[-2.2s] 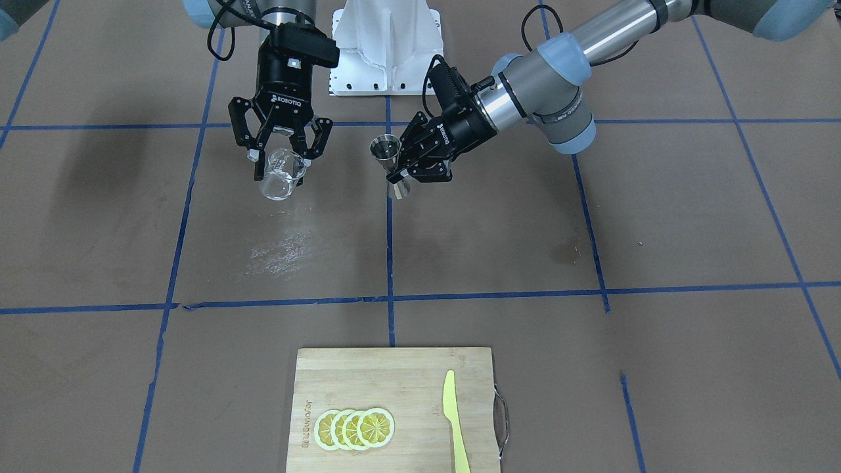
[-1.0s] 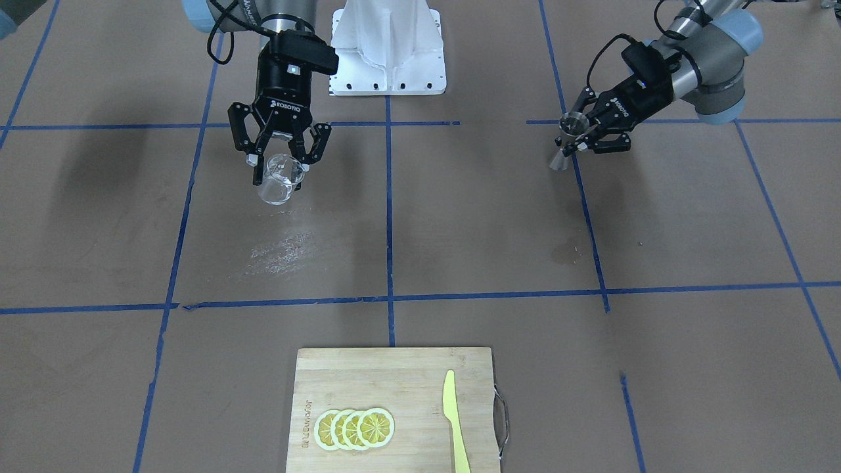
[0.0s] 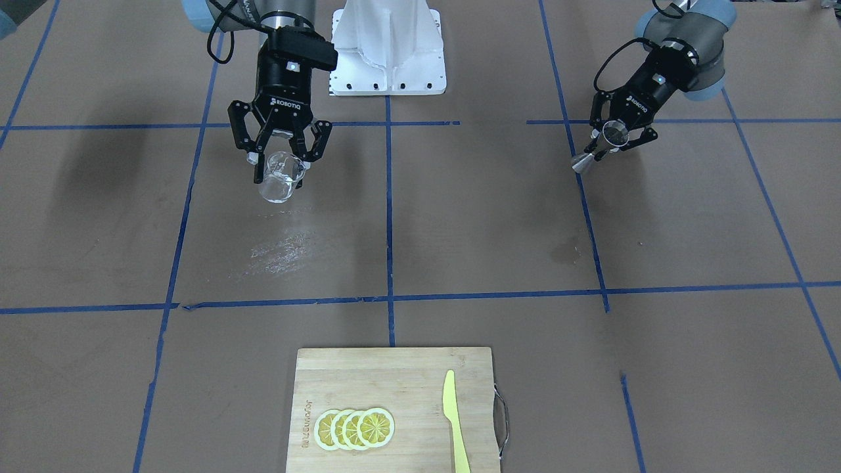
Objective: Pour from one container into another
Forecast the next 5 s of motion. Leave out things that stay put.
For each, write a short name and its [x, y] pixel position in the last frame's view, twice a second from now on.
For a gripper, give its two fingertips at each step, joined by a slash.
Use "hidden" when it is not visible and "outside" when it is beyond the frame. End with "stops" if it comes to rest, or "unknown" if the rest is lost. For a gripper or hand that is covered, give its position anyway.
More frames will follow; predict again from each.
steel jigger: [601, 147] [620, 151] [621, 155] [610, 158] [605, 163] [610, 170] [614, 176] stops
robot's left gripper: [596, 160]/[588, 153] [615, 162]/[605, 158] [630, 168]/[619, 165] [612, 170]/[602, 167] [601, 175]/[591, 171] [614, 185]/[604, 181] [614, 188]/[604, 185] stops

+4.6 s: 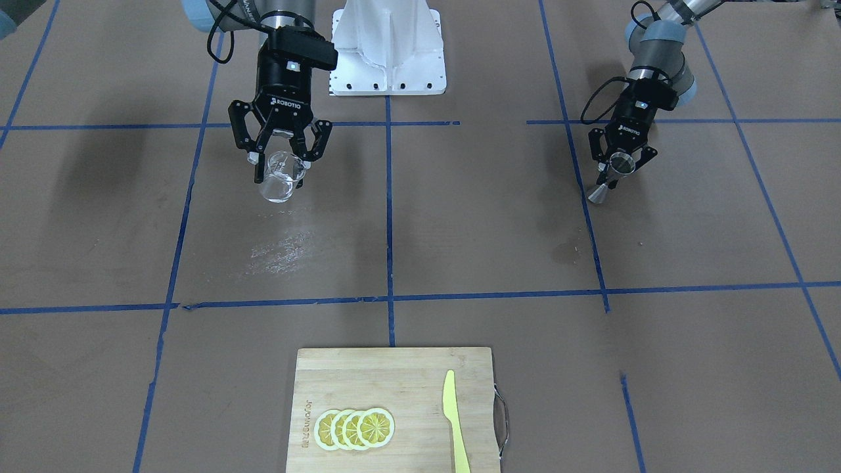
robot's left gripper: [609, 189]/[600, 185] [608, 189]/[598, 185] [607, 189]/[597, 185] [607, 189]/[598, 185] [608, 189]/[598, 186] [608, 190]/[598, 186] [608, 190]/[598, 186] [607, 190]/[598, 186] [611, 190]/[595, 184] [618, 190]/[592, 180] [628, 187]/[587, 171]

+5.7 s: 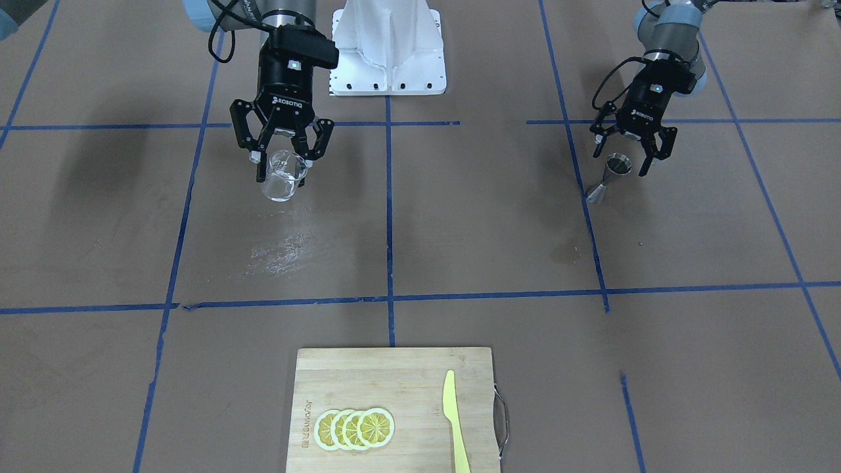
robot's left gripper: [639, 176]/[597, 159] [638, 167]/[596, 147] [658, 171]/[612, 150] [709, 194]/[659, 171] [769, 220]/[712, 201] outside/[782, 229] outside/[836, 220] outside outside stops

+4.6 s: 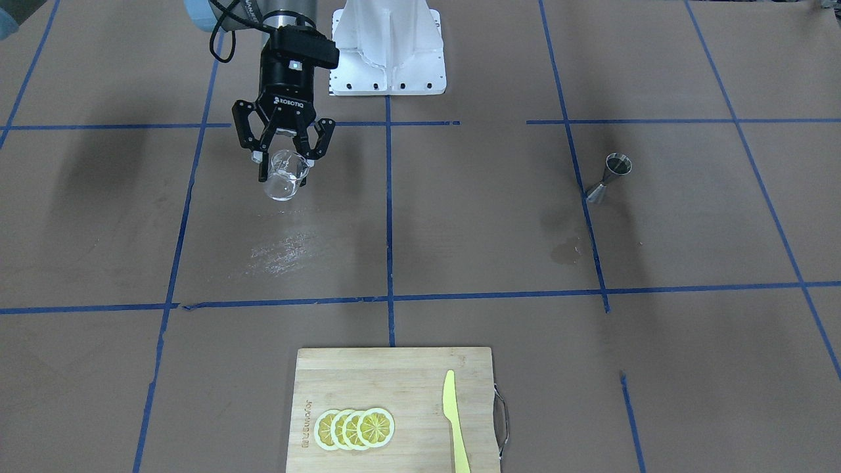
clear glass cup: [284, 175] [284, 175] [285, 174] [281, 175] [254, 183] [225, 190] [192, 196] [160, 202] stops
robot's right gripper: [298, 179]/[265, 175] [298, 179]/[265, 174] [299, 177]/[266, 173] [300, 176]/[266, 173] [276, 184]/[242, 180] [237, 194]/[203, 191] [191, 198]/[158, 197] [176, 206]/[145, 206] stops

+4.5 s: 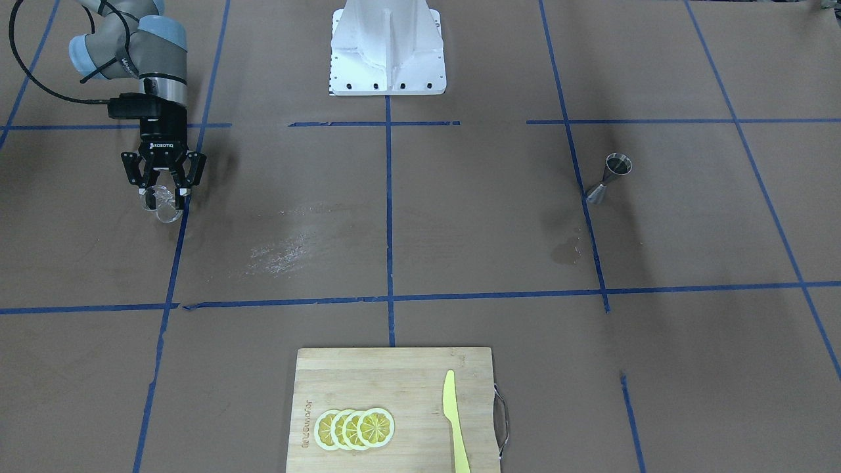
robot's right gripper: [176, 208]/[150, 208] [174, 210]/[149, 210] [180, 207]/[155, 207] [180, 208]/[155, 208] [179, 210]/[154, 210] [187, 207]/[148, 207] [185, 204]/[138, 203] [184, 188]/[133, 188] [171, 197]/[116, 196] [108, 228]/[46, 230] outside

